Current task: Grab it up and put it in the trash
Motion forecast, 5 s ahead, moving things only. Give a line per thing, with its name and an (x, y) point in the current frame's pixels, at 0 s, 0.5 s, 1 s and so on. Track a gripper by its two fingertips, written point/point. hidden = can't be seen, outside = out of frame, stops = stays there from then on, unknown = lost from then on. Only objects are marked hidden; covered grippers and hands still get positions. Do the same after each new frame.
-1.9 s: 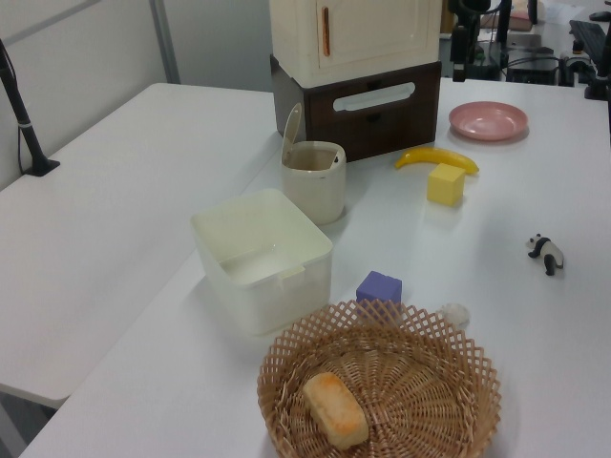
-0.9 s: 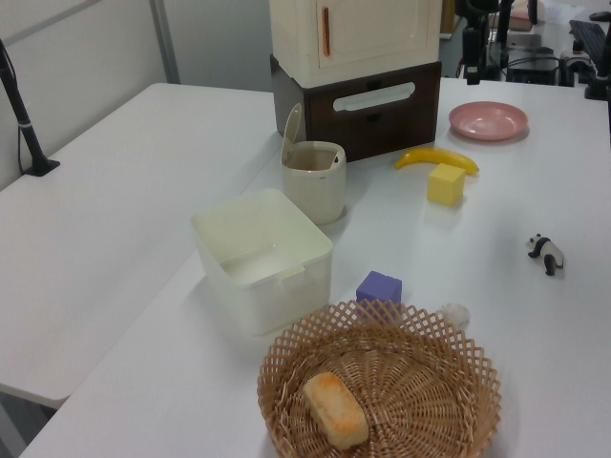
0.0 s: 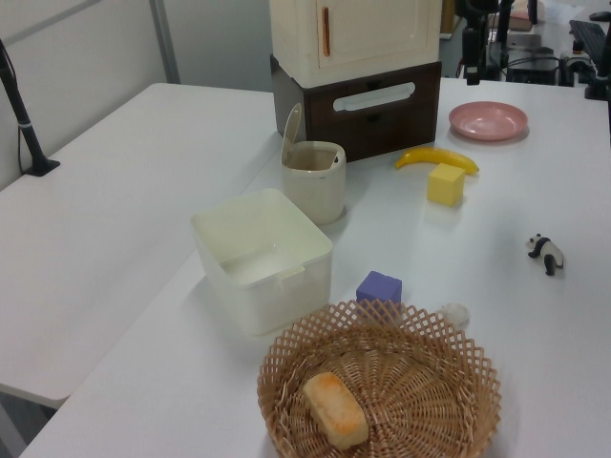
gripper: (480, 68)/(474, 86) (478, 71)/(472, 88) (477, 73)/(472, 90) (476, 76)/(470, 94) (476, 84)/(472, 102) (461, 133)/(460, 150) (450, 151)/(454, 170) (444, 185)/(454, 207) (432, 230)/(444, 257) (428, 268)/(439, 295) (433, 297)/(444, 322)

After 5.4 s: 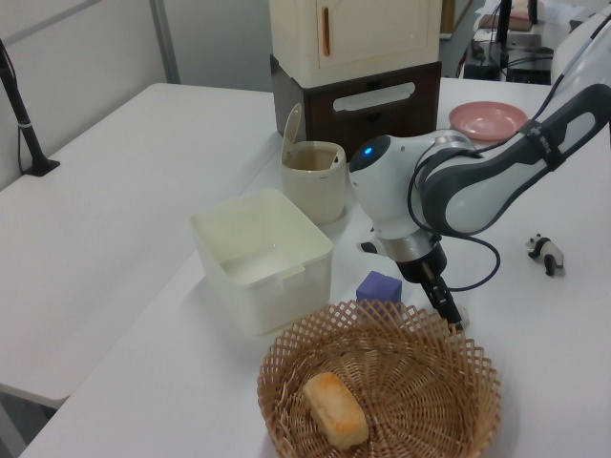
white crumpled paper ball: (455, 317) (458, 305) (460, 291) (432, 229) (380, 168) (336, 131) (312, 128) (306, 132) hidden hidden hidden
gripper: (443, 309)/(456, 333) (448, 317)/(457, 329) (454, 301)/(458, 305) (428, 236)/(430, 240) (376, 170)/(377, 173) (325, 127)/(323, 130) (307, 122)/(304, 125) (304, 123)/(298, 128) (318, 101)/(295, 120) (372, 112)/(347, 133) (439, 103)/(423, 124)

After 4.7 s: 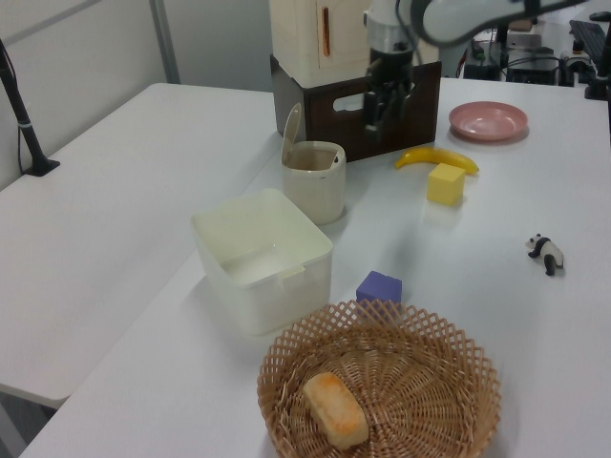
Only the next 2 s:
gripper: (396, 119)/(375, 140) (458, 90)/(443, 109) (474, 84)/(460, 103) (476, 83)/(460, 101) (488, 87)/(473, 107)

